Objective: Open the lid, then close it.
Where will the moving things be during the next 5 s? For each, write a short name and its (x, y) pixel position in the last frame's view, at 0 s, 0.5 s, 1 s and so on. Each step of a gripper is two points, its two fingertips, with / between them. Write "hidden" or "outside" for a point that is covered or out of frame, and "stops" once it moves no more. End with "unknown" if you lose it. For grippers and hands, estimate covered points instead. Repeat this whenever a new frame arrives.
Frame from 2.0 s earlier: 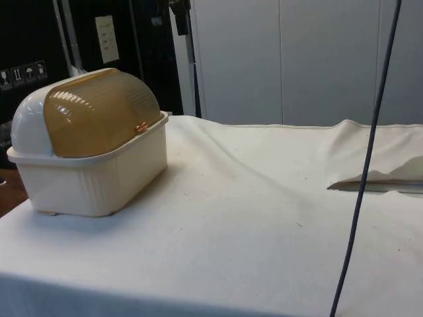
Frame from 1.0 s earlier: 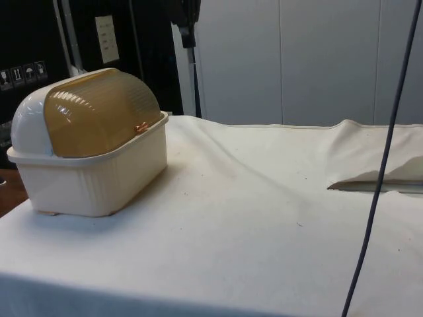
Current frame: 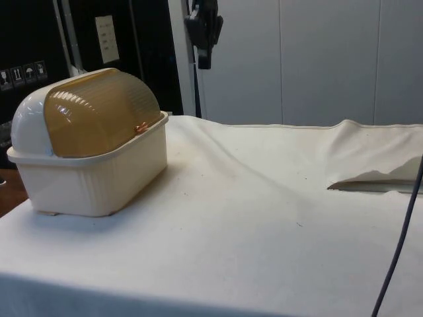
black robot gripper: (204, 68)/(204, 65) (202, 72)/(202, 69) (200, 75)/(200, 72) (193, 77)/(194, 74) (187, 81)/(188, 78) (186, 97)/(188, 95) (184, 112)/(186, 110) (177, 119)/(179, 116) (170, 125)/(173, 122) (162, 130)/(165, 127) (149, 129)/(153, 126)

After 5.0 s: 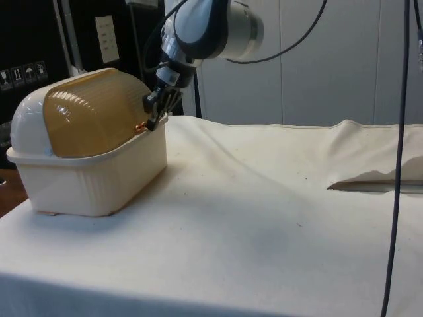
translucent amber lid: (99, 112) (94, 112) (85, 107) (84, 102) (79, 101) (71, 106) (73, 106) stops
white plastic storage box: (89, 145) (85, 145) (80, 142) (81, 143) (85, 144) stops
black robot gripper: (149, 129)/(153, 126) (144, 130)/(147, 127) (133, 119)/(136, 116) (121, 109)/(124, 106) (110, 88)/(114, 85) (93, 85)/(97, 83) (95, 73)/(99, 70) (85, 70)/(89, 67) (75, 67)/(79, 65) (71, 74)/(75, 72) (74, 81)/(79, 78)

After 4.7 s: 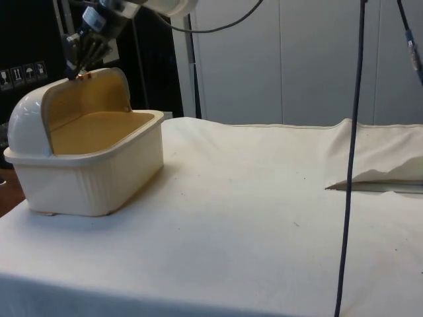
translucent amber lid: (73, 106) (76, 104) (80, 101) (85, 101) (86, 101) (86, 101) (86, 101) (87, 102) (87, 103) (92, 107) (97, 112)
black robot gripper: (69, 79)/(74, 76) (77, 82)/(82, 80) (85, 86)/(89, 83) (100, 92)/(104, 89) (116, 98)/(120, 96) (115, 92)/(118, 89) (107, 81)/(111, 79) (107, 85)/(111, 82) (110, 91)/(114, 89) (118, 100)/(121, 97) (136, 107)/(138, 104)

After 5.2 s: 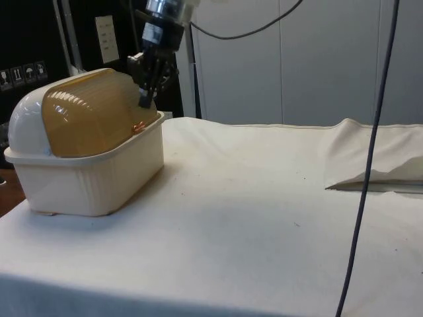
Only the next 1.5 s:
black robot gripper: (143, 108)/(146, 104) (168, 103)/(170, 100) (184, 103)/(185, 99) (200, 102)/(201, 99)

